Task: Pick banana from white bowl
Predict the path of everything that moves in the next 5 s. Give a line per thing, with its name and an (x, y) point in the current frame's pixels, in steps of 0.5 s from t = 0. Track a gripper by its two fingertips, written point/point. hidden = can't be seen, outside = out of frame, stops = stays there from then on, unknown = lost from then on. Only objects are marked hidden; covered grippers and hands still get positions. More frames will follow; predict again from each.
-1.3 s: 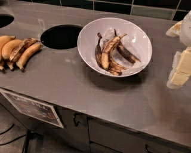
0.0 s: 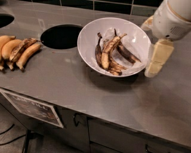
robot gripper: (142, 29)/(149, 76) (132, 24)/(139, 69) (127, 22)/(135, 66) (118, 21)/(130, 62) (113, 20)/(126, 60) (110, 21)/(122, 59) (107, 23)/(120, 58) (108, 27)/(120, 59) (108, 31)/(119, 59) (107, 34)/(118, 59) (107, 34)/(118, 59)

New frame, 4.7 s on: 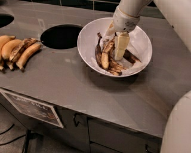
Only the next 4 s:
robot gripper: (107, 34)/(118, 59) (107, 35)/(118, 59) (108, 36)/(118, 59) (109, 38)/(117, 58) (111, 40)/(116, 56) (112, 41)/(116, 54) (113, 43)/(116, 52) (113, 44)/(116, 52) (113, 42)/(116, 50)

